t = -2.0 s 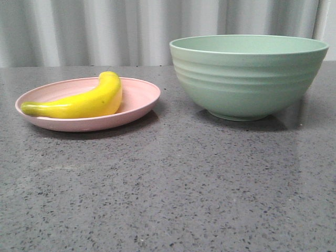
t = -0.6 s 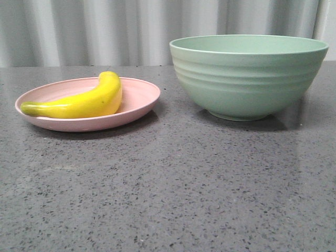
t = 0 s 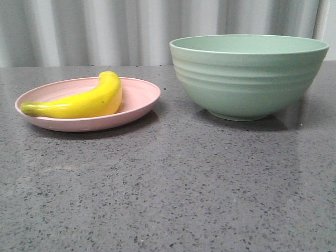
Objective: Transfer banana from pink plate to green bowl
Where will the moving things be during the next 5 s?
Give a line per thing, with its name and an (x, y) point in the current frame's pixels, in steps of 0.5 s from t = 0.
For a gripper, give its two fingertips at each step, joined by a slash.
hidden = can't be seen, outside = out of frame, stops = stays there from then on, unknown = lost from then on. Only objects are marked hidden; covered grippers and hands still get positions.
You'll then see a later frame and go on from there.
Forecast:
yellow banana: (84, 102) (84, 102) (84, 102) (84, 102) (84, 102) (84, 102) (84, 102) (84, 102) (84, 101) (84, 101) (88, 64)
left black gripper: outside outside outside outside outside outside outside (94, 67)/(58, 63) (96, 87)/(64, 78) (98, 107)/(70, 94) (105, 76)/(78, 63)

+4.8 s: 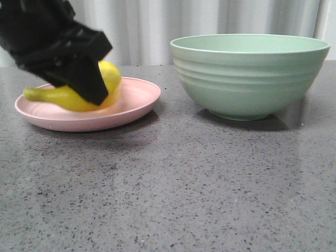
yellow banana: (83, 92) (94, 21) (126, 25) (126, 25) (160, 22) (201, 17) (234, 18) (233, 41) (231, 65) (231, 69) (231, 69)
left black gripper: (99, 104)/(73, 91) (113, 34)/(85, 21) (144, 40)/(114, 24) (145, 40)/(115, 24) outside outside outside outside outside outside outside

